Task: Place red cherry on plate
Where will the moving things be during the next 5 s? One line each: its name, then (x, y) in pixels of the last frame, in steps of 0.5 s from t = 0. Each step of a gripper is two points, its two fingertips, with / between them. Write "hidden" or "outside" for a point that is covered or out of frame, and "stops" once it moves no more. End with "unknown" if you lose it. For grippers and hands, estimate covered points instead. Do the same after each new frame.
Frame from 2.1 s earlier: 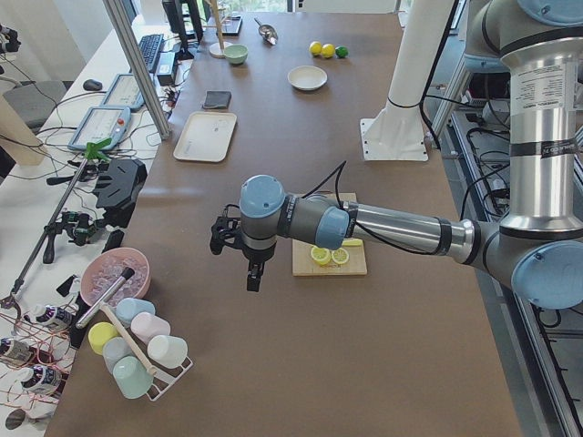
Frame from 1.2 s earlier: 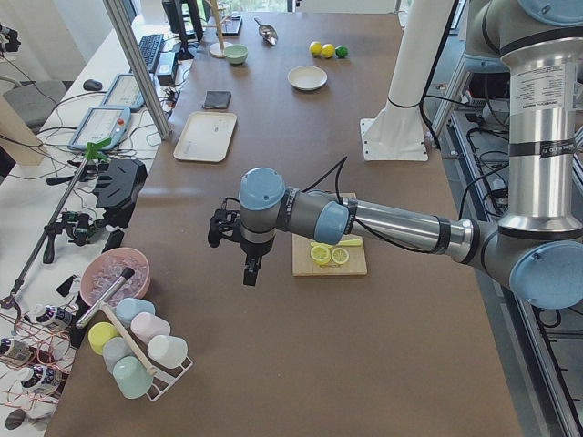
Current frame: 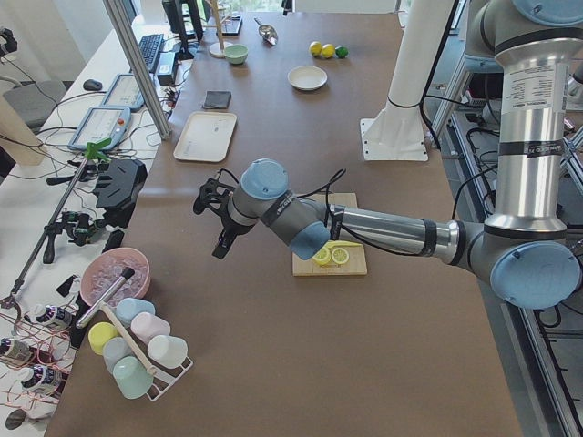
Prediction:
cream round plate: (307, 77) (307, 77) (307, 77) (308, 76) (309, 76) (303, 81) (296, 88) (294, 102) (293, 119) (292, 132) (292, 133)
robot's left gripper: (218, 249)/(232, 222) (229, 234)/(240, 208) (232, 230)/(242, 204) (232, 231)/(242, 205) (233, 232)/(243, 206) (233, 233)/(243, 207) (233, 234)/(243, 208) (239, 229)/(247, 202) (253, 212)/(257, 187) (282, 194)/(282, 172) (301, 200)/(300, 180)
robot's right gripper: (285, 19)/(284, 11) (287, 44)/(288, 38) (304, 63)/(303, 57) (312, 68)/(312, 63) (310, 71)/(310, 68) (309, 71)/(309, 71) (302, 76)/(302, 76) (291, 98)/(292, 98) (297, 116)/(297, 115) (295, 117)/(298, 113) (276, 97)/(280, 91)

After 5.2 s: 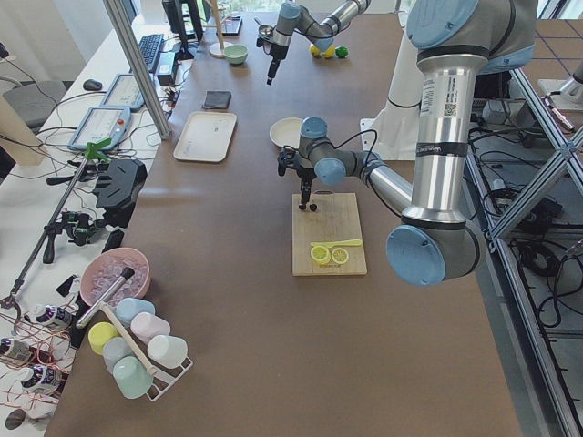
dark red cherry pair: (308, 207) (308, 207) (308, 207) (308, 207) (308, 207) (308, 207) (305, 196) (300, 182) (296, 167) (296, 146) (294, 137)
robot's left gripper: (303, 203)/(304, 184) (302, 208)/(304, 192) (305, 207)/(307, 199) (307, 210)/(308, 202) (307, 211)/(308, 204) (306, 211)/(308, 205) (305, 211)/(306, 208) (300, 196)/(301, 194) (294, 161)/(294, 160) (296, 142)/(296, 141) (296, 130)/(296, 129)
robot's right gripper: (270, 87)/(274, 80) (266, 74)/(269, 67) (262, 60)/(264, 52) (262, 56)/(264, 48) (262, 56)/(264, 48) (262, 56)/(264, 48) (261, 55)/(263, 47) (260, 49)/(262, 41) (263, 28)/(265, 20) (273, 10)/(274, 2) (287, 6)/outside

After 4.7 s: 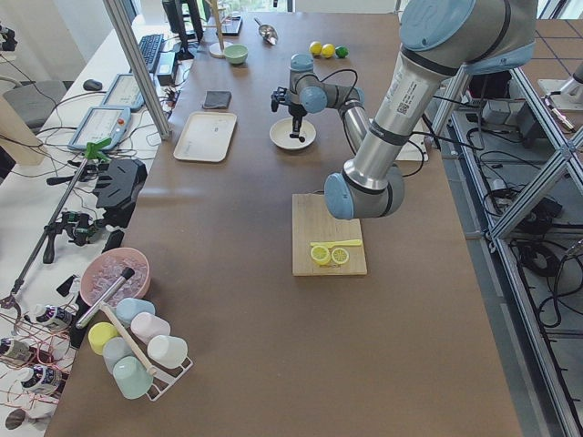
robot's left gripper: (297, 138)/(297, 136) (294, 130)/(294, 129) (289, 135)/(290, 130) (282, 134)/(285, 119) (247, 144)/(256, 129) (213, 212)/(230, 190) (232, 314)/(249, 284) (242, 340)/(257, 308) stops
robot's right gripper: (278, 7)/outside (289, 6)/outside (292, 7)/outside stops

